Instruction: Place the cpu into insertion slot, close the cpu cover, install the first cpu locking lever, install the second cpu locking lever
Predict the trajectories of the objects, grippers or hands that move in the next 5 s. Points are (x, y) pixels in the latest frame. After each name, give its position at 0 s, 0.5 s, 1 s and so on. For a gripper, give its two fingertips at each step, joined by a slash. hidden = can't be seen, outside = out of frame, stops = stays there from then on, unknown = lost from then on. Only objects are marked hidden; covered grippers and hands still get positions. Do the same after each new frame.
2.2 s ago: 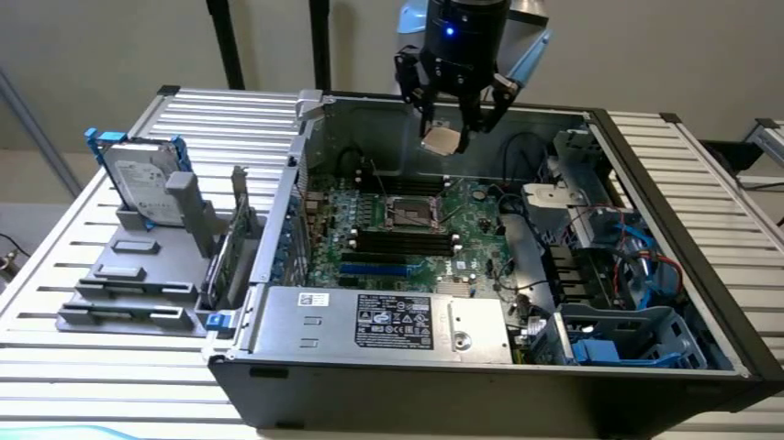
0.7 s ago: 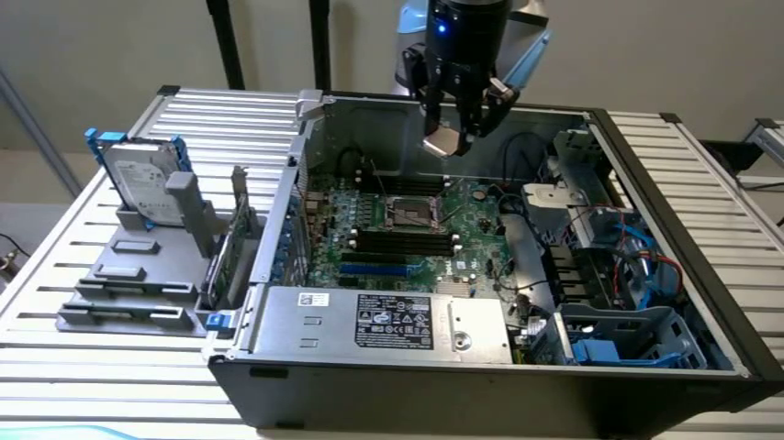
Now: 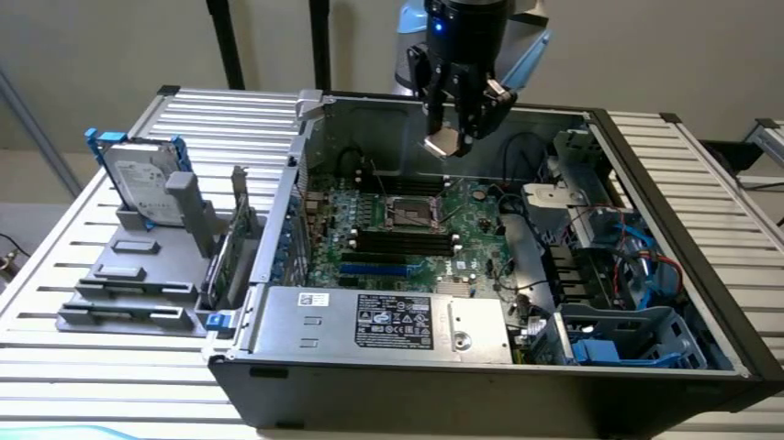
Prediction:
gripper: (461, 153)/(435, 135) (460, 154)/(437, 135) (460, 155)/(438, 135) (459, 155)/(439, 136) (459, 156)/(441, 136) (458, 157)/(441, 136) (457, 158)/(442, 137) (455, 160)/(443, 138) (453, 162)/(443, 140) (450, 164)/(442, 142) (445, 164)/(438, 143)

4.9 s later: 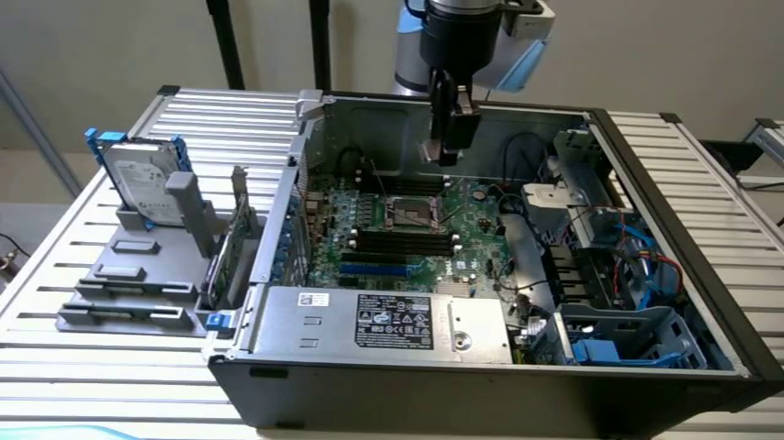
square silver CPU: (434, 152) (431, 152) (429, 153) (427, 153) (425, 154) (423, 153) (421, 153) (419, 154) (417, 159) (416, 164) (415, 168)
gripper: (446, 164)/(439, 142) (441, 165)/(435, 143) (437, 165)/(432, 144) (434, 167)/(430, 145) (432, 168)/(428, 146) (429, 167)/(426, 146) (427, 166)/(424, 145) (426, 168)/(423, 147) (425, 173)/(422, 152) (424, 178)/(422, 157) (423, 183)/(421, 162)

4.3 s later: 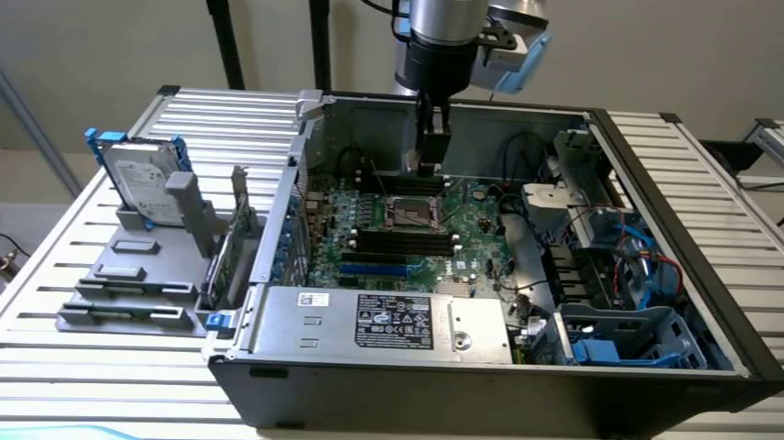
square silver CPU: (416, 163) (416, 166) (415, 170) (414, 174) (414, 178) (413, 183) (412, 186) (412, 189) (410, 193) (409, 197) (408, 200)
gripper: (424, 176)/(422, 155) (423, 181)/(421, 160) (423, 186)/(420, 164) (422, 189)/(420, 167) (422, 192)/(420, 171) (421, 197)/(419, 176) (420, 201)/(418, 180) (419, 205)/(417, 184) (418, 209)/(416, 188) (417, 213)/(415, 192) (415, 216)/(413, 195)

